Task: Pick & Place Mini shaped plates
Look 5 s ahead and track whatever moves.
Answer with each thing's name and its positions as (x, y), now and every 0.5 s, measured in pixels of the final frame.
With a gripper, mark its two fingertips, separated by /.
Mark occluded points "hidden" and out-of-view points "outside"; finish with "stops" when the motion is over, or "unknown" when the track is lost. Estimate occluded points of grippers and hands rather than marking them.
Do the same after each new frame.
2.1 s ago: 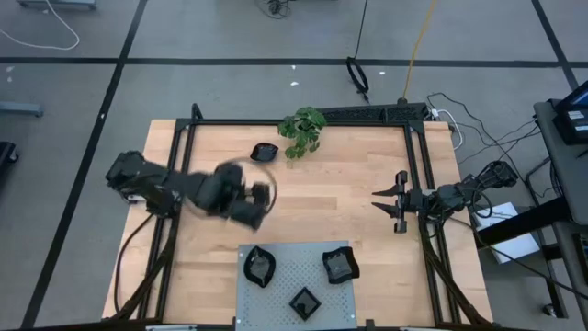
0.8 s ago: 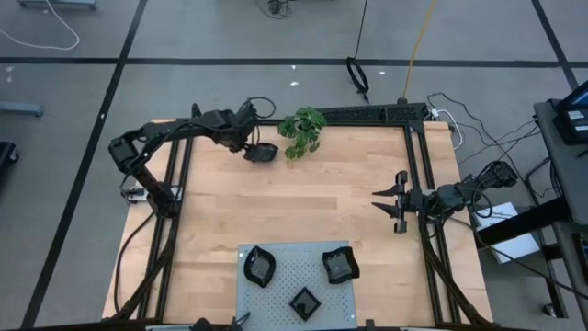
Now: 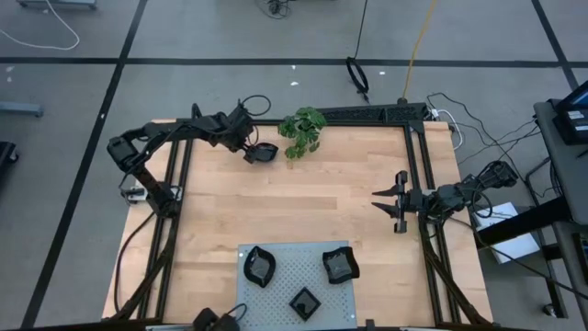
small black leaf-shaped plate: (264, 152) (264, 152) (263, 152) (263, 153) (263, 154) (263, 154) (263, 154) (260, 155) (258, 148) (262, 166) (264, 192)
robot's left gripper: (240, 144)/(254, 154) (244, 144)/(257, 155) (245, 146)/(258, 156) (245, 147)/(258, 156) (248, 151)/(255, 155) (250, 151)/(253, 153) (251, 154)/(252, 154) (249, 153)/(249, 153) (245, 149)/(245, 149) (254, 172)/(254, 172) (250, 199)/(250, 199)

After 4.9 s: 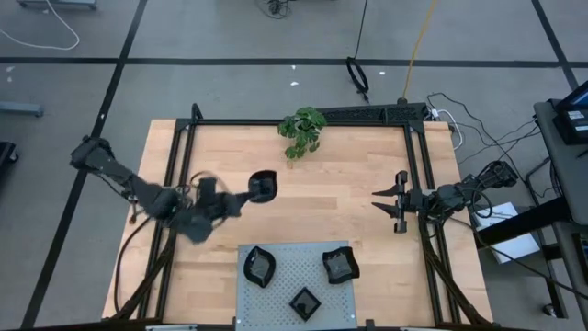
small black leaf-shaped plate: (263, 187) (267, 213) (270, 232) (265, 246) (261, 253) (259, 260) (259, 261) (260, 260) (260, 259) stops
robot's left gripper: (253, 193)/(253, 193) (258, 225)/(258, 225) (258, 242)/(258, 242) (257, 256)/(257, 256) (249, 267)/(249, 267) (245, 275)/(245, 275) (245, 279)/(246, 278) (247, 277)/(252, 273) (237, 283)/(260, 268) (238, 276)/(257, 265) (254, 269)/(275, 261)

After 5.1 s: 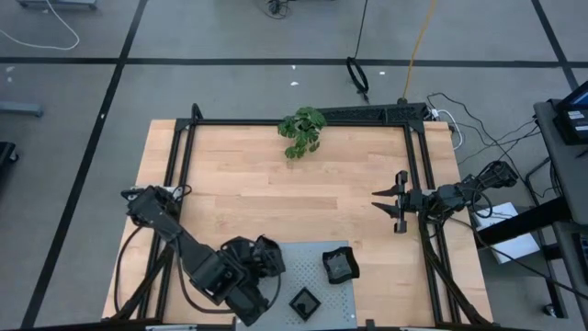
robot's left gripper: (257, 269)/(278, 261) (264, 267)/(285, 261) (259, 247)/(274, 243) (276, 190)/(280, 191) (322, 196)/(323, 200) (332, 197)/(333, 200) (268, 191)/(269, 194) (231, 189)/(231, 191) stops

